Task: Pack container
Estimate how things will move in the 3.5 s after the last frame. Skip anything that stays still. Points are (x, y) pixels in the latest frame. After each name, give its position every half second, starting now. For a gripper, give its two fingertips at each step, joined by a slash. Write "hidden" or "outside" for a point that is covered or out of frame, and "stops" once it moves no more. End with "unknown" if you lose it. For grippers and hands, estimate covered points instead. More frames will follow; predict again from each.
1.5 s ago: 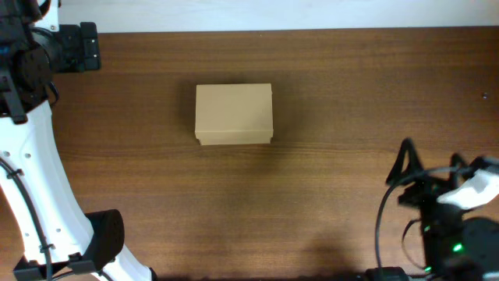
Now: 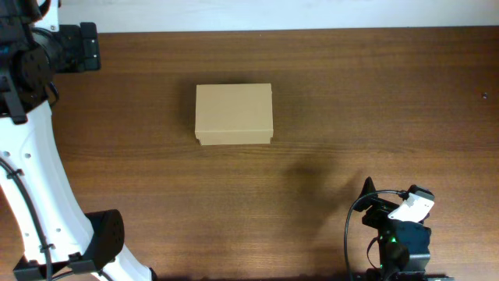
robot's left gripper: (23, 44)/(87, 43) (23, 44)/(87, 44) (27, 131)/(94, 128) (31, 154)/(96, 140) (101, 178)/(148, 173) (118, 185)/(161, 183) stops

